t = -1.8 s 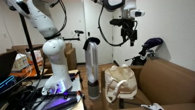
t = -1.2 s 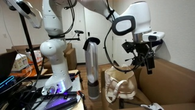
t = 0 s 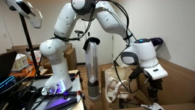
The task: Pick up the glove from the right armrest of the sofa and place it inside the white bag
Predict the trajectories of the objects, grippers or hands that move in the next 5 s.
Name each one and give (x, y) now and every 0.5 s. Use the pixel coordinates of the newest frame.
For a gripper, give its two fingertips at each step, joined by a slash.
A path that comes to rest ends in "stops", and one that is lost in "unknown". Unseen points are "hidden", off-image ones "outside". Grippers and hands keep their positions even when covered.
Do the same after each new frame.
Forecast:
gripper: (156, 100)/(160, 90) (157, 105)/(164, 96) outside/(157, 107) (143, 109)/(154, 106) outside outside outside outside outside outside outside

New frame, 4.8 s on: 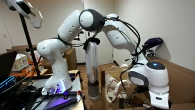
white and black glove: hidden hidden (155, 93) (141, 76) (123, 71) (115, 71) (116, 71) (117, 73) hidden hidden hidden
gripper: outside outside (154, 90)/(155, 90) (143, 71)/(143, 71) (118, 71)/(118, 70) (114, 71)/(114, 71) (113, 67)/(113, 67) (117, 70)/(116, 69) (118, 76)/(118, 76) (121, 77)/(119, 75) (124, 71)/(119, 68)

